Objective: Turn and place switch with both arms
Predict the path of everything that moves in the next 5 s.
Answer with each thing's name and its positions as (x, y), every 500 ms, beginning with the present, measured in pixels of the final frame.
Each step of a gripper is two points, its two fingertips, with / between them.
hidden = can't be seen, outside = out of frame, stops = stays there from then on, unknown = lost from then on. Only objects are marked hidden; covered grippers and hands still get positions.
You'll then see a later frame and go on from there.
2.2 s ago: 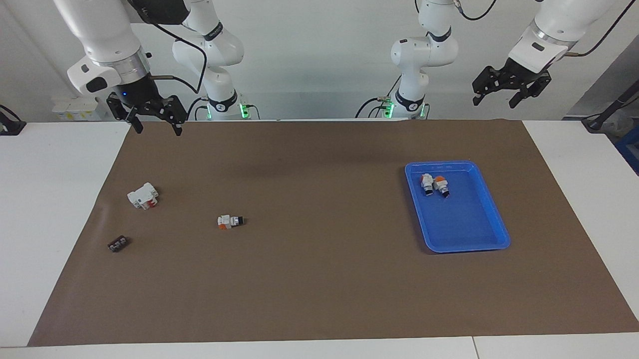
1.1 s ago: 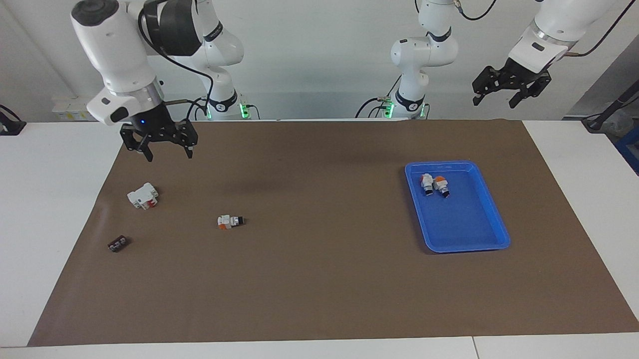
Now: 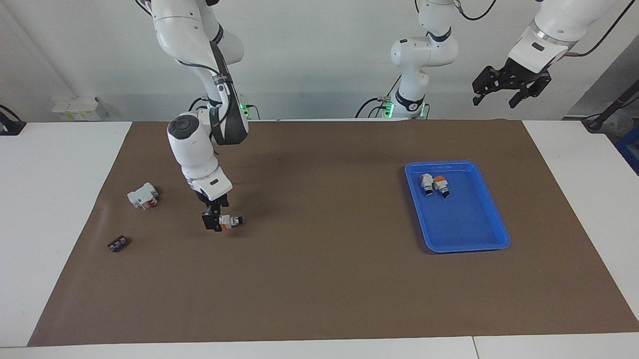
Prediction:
small white and orange switch with black knob: (230, 221) (230, 221) (230, 220) (250, 200) (294, 165) (328, 145) (354, 132) (367, 124) (377, 117) stops
robot's left gripper: (477, 102)/(511, 104) (477, 102)/(511, 104) (477, 102)/(511, 104) (477, 102)/(511, 104) (477, 102)/(511, 104) (471, 103)/(505, 106) (444, 98)/(473, 105) (413, 106)/(431, 114) (399, 106)/(409, 111) (389, 104)/(398, 108) (387, 106)/(391, 108)
robot's right gripper: (219, 231)/(226, 208) (222, 234)/(227, 212) (228, 233)/(231, 221) (247, 212)/(249, 203) (295, 173)/(296, 163) (326, 156)/(327, 147) (355, 142)/(355, 134) (377, 128)/(377, 120) stops

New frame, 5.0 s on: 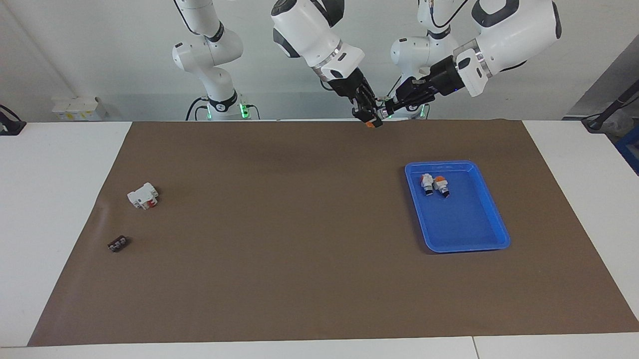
small white and orange switch with black knob: (378, 116) (378, 117) (378, 118) (378, 118) (379, 117) (380, 116) (382, 116) (386, 115) (406, 123) (434, 141) (451, 158)
robot's left gripper: (387, 106)/(391, 108) (388, 109)/(389, 110) (389, 110)/(391, 112) (390, 110)/(392, 113) (391, 110)/(393, 113) (394, 110)/(395, 113) (395, 109)/(397, 113) (398, 107)/(399, 111) (421, 112)/(423, 115) (447, 132)/(450, 134) (464, 147)/(466, 149)
robot's right gripper: (381, 125)/(381, 117) (380, 127)/(380, 119) (381, 127)/(381, 120) (381, 128)/(382, 120) (382, 127)/(383, 119) (383, 126)/(384, 118) (385, 125)/(386, 117) (387, 123)/(388, 115) (356, 133)/(363, 112) (290, 156)/(309, 130) (222, 179)/(253, 158)

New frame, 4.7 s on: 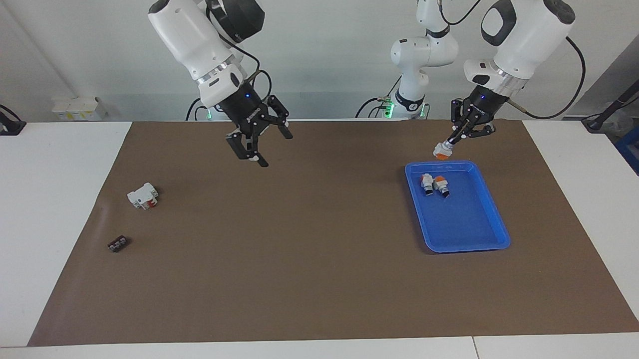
small white and orange switch with black knob: (444, 149) (454, 162) (459, 169) (459, 171) (456, 174) (455, 182) stops
robot's left gripper: (454, 138)/(456, 141) (463, 154)/(465, 156) (467, 167)/(469, 170) (469, 164)/(471, 166) (456, 158)/(466, 168) (462, 152)/(485, 170) (450, 154)/(479, 164) (461, 155)/(495, 161) (484, 130)/(523, 135) (487, 112)/(524, 116) (486, 110)/(523, 114)
robot's right gripper: (267, 166)/(289, 140) (198, 182)/(234, 165) (127, 157)/(169, 151) (113, 135)/(152, 135) (119, 133)/(157, 133) (121, 131)/(160, 131) (126, 131)/(164, 131) stops

